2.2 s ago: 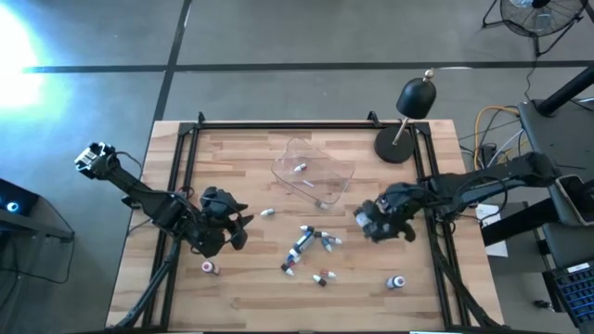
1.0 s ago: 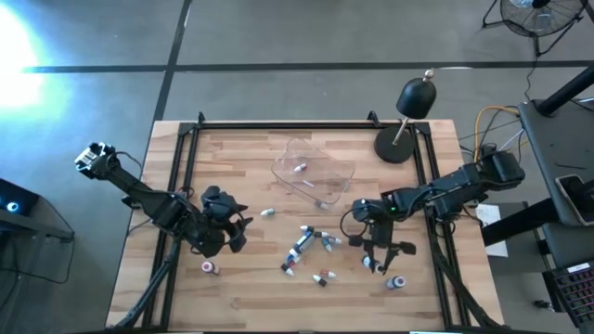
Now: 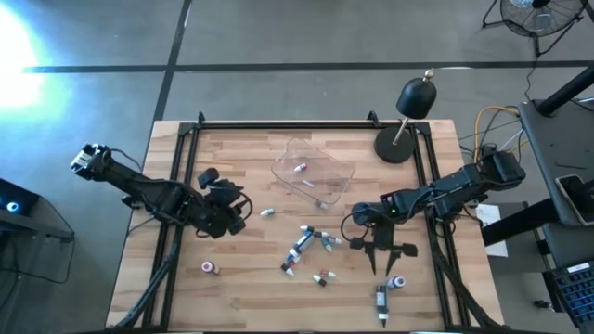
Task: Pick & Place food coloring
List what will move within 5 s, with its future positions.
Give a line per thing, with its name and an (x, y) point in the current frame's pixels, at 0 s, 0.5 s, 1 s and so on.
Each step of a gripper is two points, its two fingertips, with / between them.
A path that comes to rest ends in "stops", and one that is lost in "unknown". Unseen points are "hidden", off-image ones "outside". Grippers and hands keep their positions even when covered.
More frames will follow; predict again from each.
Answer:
robot's right gripper: (374, 275)/(385, 277) (342, 261)/(348, 264) (374, 251)/(379, 252) (399, 267)/(411, 266) (393, 284)/(413, 282) (395, 286)/(410, 284) (394, 287)/(406, 285) (395, 285)/(406, 283) (381, 268)/(388, 266) (362, 191)/(368, 189) (338, 174)/(344, 171)

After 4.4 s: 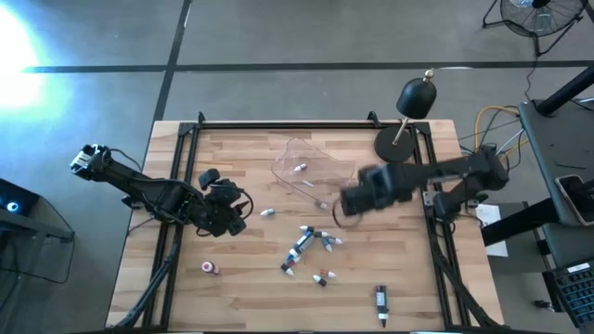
robot's right gripper: (365, 203)/(372, 202) (341, 172)/(347, 170) (337, 181)/(343, 178) (340, 181)/(348, 176) (341, 181)/(352, 174) (368, 259)/(380, 252) (373, 313)/(388, 311) (378, 322)/(392, 321) (376, 321)/(389, 319) (385, 319)/(392, 317) (389, 302)/(397, 299)

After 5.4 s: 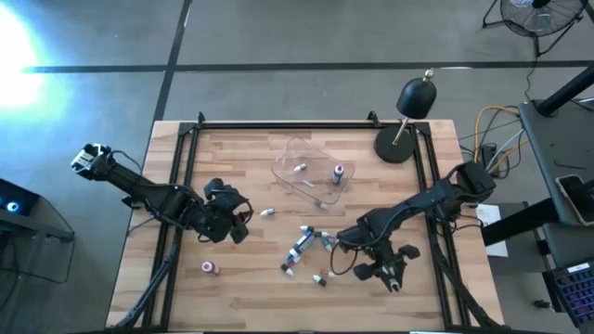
robot's right gripper: (392, 293)/(400, 289) (388, 293)/(395, 290) (389, 291)/(397, 288) (389, 291)/(396, 288) (388, 291)/(396, 288) (383, 293)/(395, 288) (377, 294)/(394, 287) (386, 292)/(406, 285) (380, 289)/(399, 286) (378, 284)/(392, 282) (380, 284)/(389, 283)

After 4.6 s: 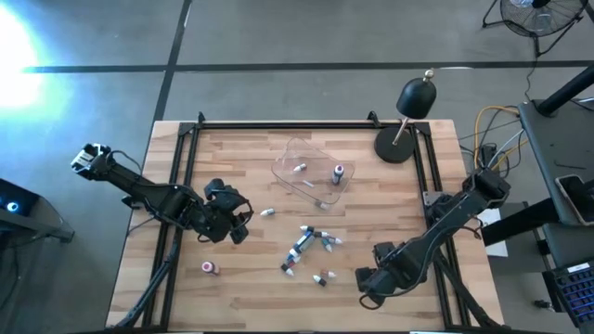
robot's left gripper: (249, 202)/(254, 210) (249, 202)/(254, 210) (249, 207)/(253, 215) (247, 215)/(252, 222) (248, 214)/(252, 220) (249, 212)/(253, 217) (249, 212)/(253, 218) (241, 223)/(245, 230) (212, 258)/(210, 268) (207, 265)/(205, 275) (210, 262)/(208, 276)
robot's right gripper: (378, 284)/(391, 283) (380, 284)/(388, 283) (351, 220)/(357, 217) (339, 178)/(344, 175) (335, 191)/(340, 187) (332, 194)/(338, 190) (331, 191)/(341, 183) (332, 193)/(344, 180) (339, 214)/(350, 199) (342, 220)/(354, 206) (345, 220)/(356, 207)

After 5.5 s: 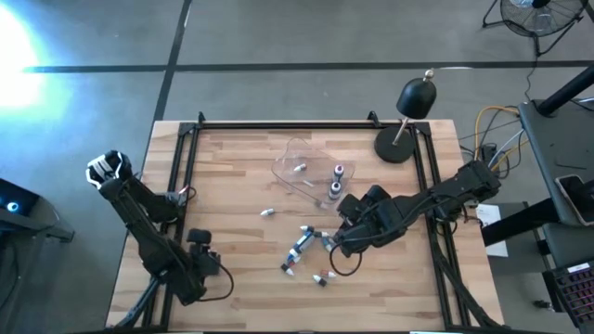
robot's left gripper: (210, 263)/(208, 275) (209, 266)/(208, 271) (203, 257)/(203, 262) (240, 194)/(242, 198) (276, 155)/(278, 159) (287, 160)/(288, 164) (278, 166)/(278, 170) (282, 164)/(282, 168) (283, 164)/(283, 168) (280, 161)/(281, 170) (274, 182)/(276, 191)
robot's right gripper: (345, 220)/(356, 206) (345, 220)/(356, 206) (349, 217)/(361, 204) (365, 220)/(378, 207) (362, 214)/(375, 201) (358, 201)/(374, 191) (358, 194)/(374, 185) (356, 194)/(371, 186) (355, 196)/(371, 188) (355, 197)/(371, 188) (358, 200)/(372, 191)

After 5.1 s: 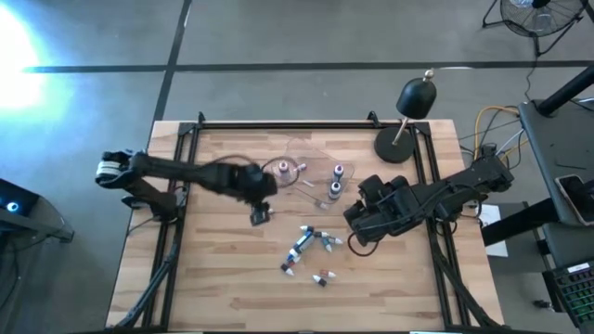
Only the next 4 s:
small green food coloring bottle: (267, 212) (267, 212) hidden hidden (313, 182) (317, 191) (320, 197) stops
robot's left gripper: (268, 192)/(270, 201) (269, 207)/(270, 216) (271, 209)/(273, 217) (273, 202)/(273, 202) (298, 151)/(300, 155) (289, 184)/(291, 194) (263, 222)/(266, 231) (263, 220)/(266, 229) (265, 209)/(268, 218)
robot's right gripper: (358, 201)/(372, 192) (359, 200)/(372, 192) (359, 200)/(372, 192) (360, 200)/(373, 192) (362, 200)/(375, 192) (354, 229)/(361, 216) (341, 250)/(344, 236) (334, 249)/(337, 237) (333, 238)/(334, 235)

